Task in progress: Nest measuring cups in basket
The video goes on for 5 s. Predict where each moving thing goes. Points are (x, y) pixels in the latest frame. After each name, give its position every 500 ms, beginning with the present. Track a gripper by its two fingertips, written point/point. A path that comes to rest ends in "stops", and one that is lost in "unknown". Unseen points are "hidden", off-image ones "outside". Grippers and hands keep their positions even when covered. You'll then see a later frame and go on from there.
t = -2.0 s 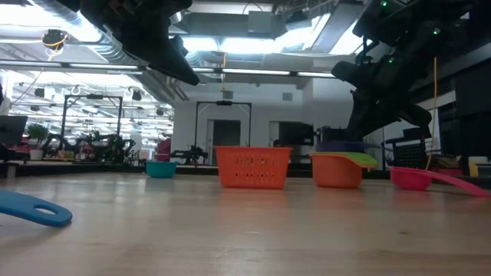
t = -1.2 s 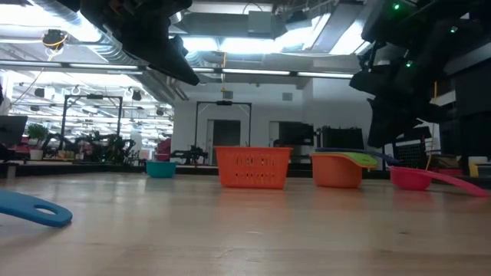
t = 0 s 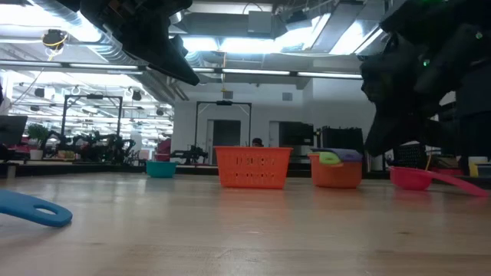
yellow measuring cup: hidden hidden hidden hidden hidden hidden hidden hidden (372, 100) (347, 122) (340, 127)
robot's right gripper: (366, 150)/(371, 155) (443, 95)/(441, 101) outside outside outside outside outside outside (372, 108)/(372, 109) (347, 122)/(348, 122) (345, 127)/(346, 127)

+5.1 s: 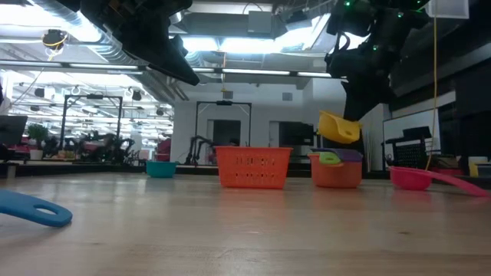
yellow measuring cup: (339, 127) (338, 148) (338, 156) stops
robot's left gripper: (198, 81)/(194, 77) (198, 81)/(194, 77) (201, 80)/(197, 77) (219, 72)/(219, 70) (186, 108)/(188, 108) (177, 136)/(180, 136) (173, 150)/(175, 151) (172, 150)/(175, 151) (173, 149)/(176, 150) (172, 162)/(175, 163) (168, 174)/(170, 176)

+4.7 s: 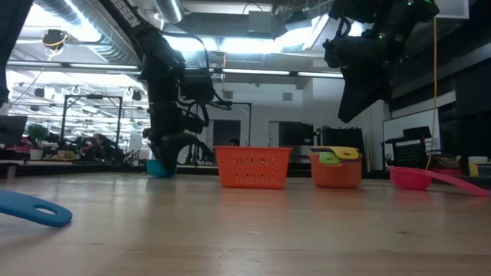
teal measuring cup: (161, 169) (161, 169) (157, 170) (149, 172) (136, 172) stops
robot's left gripper: (169, 172)/(172, 174) (167, 175)/(167, 176) (154, 181)/(154, 182) (123, 189)/(121, 190) (109, 190)/(105, 192) (124, 185)/(108, 192) (131, 154)/(117, 159) (126, 137)/(120, 141) (120, 145)/(123, 150) (124, 151)/(129, 155) (121, 164)/(123, 170)

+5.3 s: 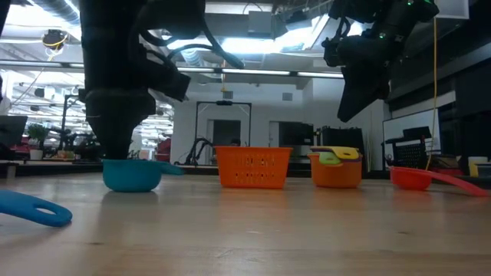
teal measuring cup: (136, 175) (137, 175) (177, 173) (207, 172) (199, 179) stops
robot's left gripper: (121, 165)/(122, 168) (123, 167)/(123, 167) (211, 152)/(210, 153) (222, 150)/(216, 153) (232, 119)/(225, 122) (177, 2)/outside (128, 38)/(121, 34) (119, 71)/(112, 68) (122, 67)/(115, 64) stops
robot's right gripper: (340, 119)/(343, 121) (340, 119)/(343, 121) (340, 119)/(343, 121) (340, 119)/(343, 121) (328, 109)/(330, 113) (282, 40)/(281, 48) (197, 3)/(195, 14) (161, 83)/(157, 90) (164, 135)/(161, 139) (169, 146)/(165, 148) (187, 169)/(182, 170)

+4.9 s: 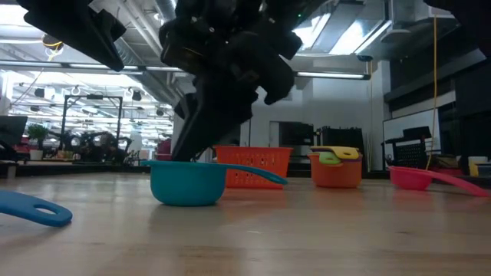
teal measuring cup: (198, 181) (205, 175) (245, 105) (311, 28) (340, 83) (354, 120) (349, 131) (350, 145) (351, 153) (351, 153) (338, 153)
robot's left gripper: (122, 67)/(115, 64) (122, 67)/(115, 64) (124, 64)/(117, 61) (144, 45)/(138, 41) stops
robot's right gripper: (179, 159)/(175, 161) (191, 175)/(187, 176) (209, 117)/(209, 117) outside (356, 81)/(357, 81) (352, 125)/(353, 125) (350, 138)/(351, 138) (349, 142)/(354, 143) (369, 132)/(375, 133) (380, 151)/(385, 152) (349, 142)/(354, 147)

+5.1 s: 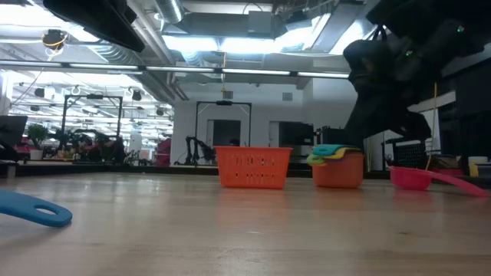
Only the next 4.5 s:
robot's right gripper: (345, 135)/(350, 141) (356, 111)/(360, 118) (389, 114)/(392, 117) (406, 140)/(407, 141) (414, 162)/(416, 162) (419, 170)/(420, 169) (419, 170)/(420, 169) (404, 166)/(406, 166) stops

